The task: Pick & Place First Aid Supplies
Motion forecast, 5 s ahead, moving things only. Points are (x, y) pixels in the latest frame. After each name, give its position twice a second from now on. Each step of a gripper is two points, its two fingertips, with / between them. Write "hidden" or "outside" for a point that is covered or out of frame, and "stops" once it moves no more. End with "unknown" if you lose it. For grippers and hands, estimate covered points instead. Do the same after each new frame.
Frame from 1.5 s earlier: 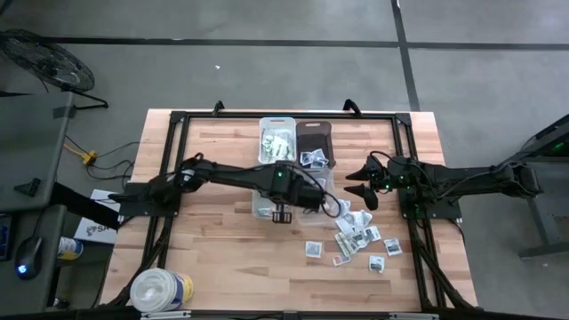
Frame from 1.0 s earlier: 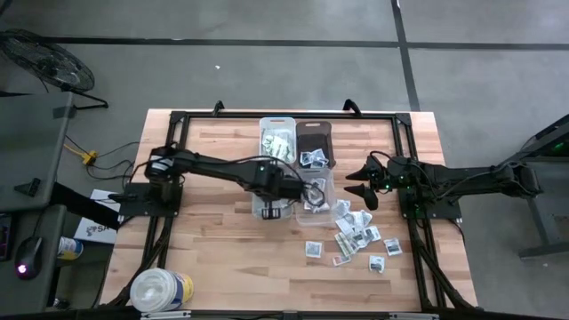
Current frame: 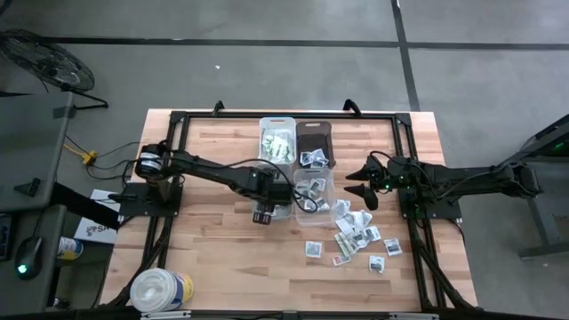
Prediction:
robot's left gripper: (275, 194)/(273, 202) (288, 194)/(285, 204) (293, 229)/(287, 238) (299, 260)/(292, 267) (316, 251)/(310, 260) (317, 246)/(312, 254) (317, 250)/(311, 257) (311, 253)/(307, 260) (305, 258)/(304, 260) (305, 260)/(303, 263) (304, 264)/(304, 264)

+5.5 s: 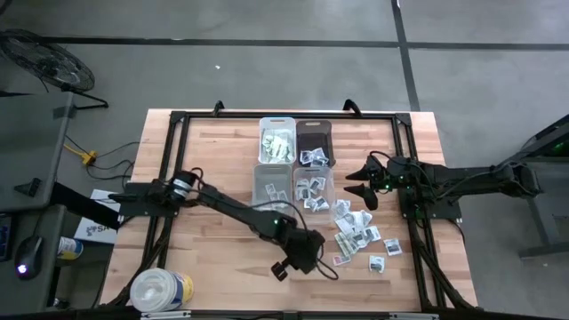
white square packet with dark print: (317, 252) (322, 251) (328, 248) (344, 220) (356, 193) (356, 188) (333, 186) (315, 188) (311, 196) stops
robot's left gripper: (310, 269)/(310, 269) (317, 258)/(317, 258) (323, 252)/(323, 252) (341, 220)/(341, 220) (351, 201)/(351, 201) (357, 186)/(357, 186) (330, 190)/(330, 190) (315, 189)/(315, 189) (316, 188)/(315, 195) (309, 167)/(308, 174) (276, 166)/(277, 173)

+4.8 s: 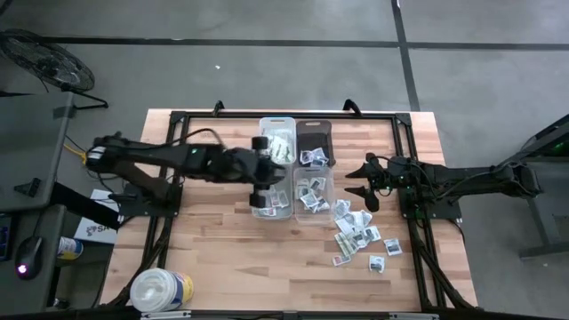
robot's left gripper: (285, 165)/(285, 172) (260, 171)/(260, 178) (228, 171)/(228, 177) (225, 176)/(226, 183) (225, 173)/(226, 179) (226, 180)/(226, 186) stops
robot's right gripper: (345, 189)/(345, 177) (345, 189)/(345, 177) (345, 189)/(345, 177) (345, 189)/(345, 177) (345, 189)/(345, 177) (345, 189)/(345, 177) (345, 189)/(345, 177) (345, 189)/(345, 177) (344, 189)/(344, 179) (348, 195)/(352, 188) (352, 217)/(359, 215)

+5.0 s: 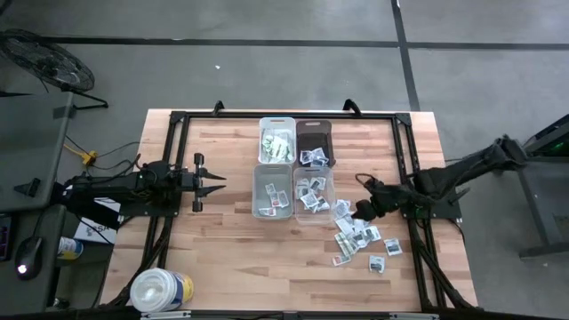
robot's right gripper: (352, 217)/(359, 215) (356, 240)/(364, 238) (347, 251)/(356, 249) (346, 253)/(353, 251) (349, 252)/(351, 252) (348, 253)/(348, 253) (341, 256)/(341, 256) (345, 249)/(347, 248) (342, 249)/(348, 246) (335, 252)/(341, 250) (338, 250)/(338, 250)

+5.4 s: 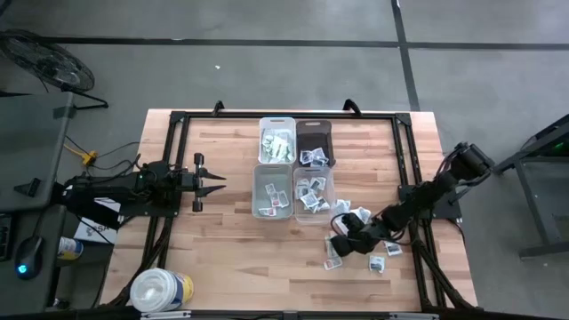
long green and white packet: (333, 246) (325, 240) (314, 227) (301, 186) (290, 149) (277, 142) stops
robot's right gripper: (336, 249)/(336, 249) (335, 248)/(335, 248) (323, 237)/(323, 237) (305, 192)/(305, 192) (299, 152)/(299, 152) (278, 144)/(278, 144) (282, 145)/(282, 145) (280, 144)/(284, 144) (330, 166)/(335, 162) (349, 218)/(354, 214) (344, 258)/(343, 250)

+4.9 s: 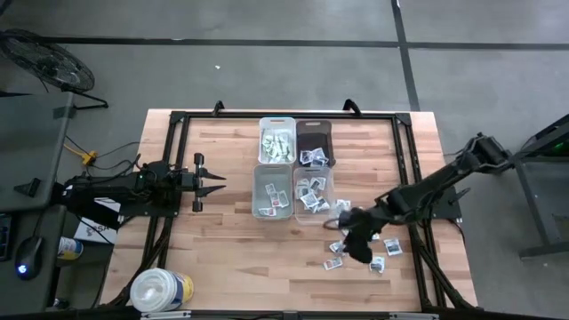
small red and white packet: (333, 263) (333, 263) (333, 263) (333, 263) (333, 264) (331, 270) (314, 250) (295, 224) (276, 197) stops
robot's right gripper: (345, 252)/(345, 245) (339, 268)/(335, 261) (338, 266)/(334, 258) (337, 265)/(334, 258) (337, 263)/(337, 262) (334, 268)/(334, 268) (313, 256)/(313, 256) (295, 215)/(295, 215) (281, 199)/(281, 199) (281, 194)/(281, 194) (279, 195)/(282, 192)

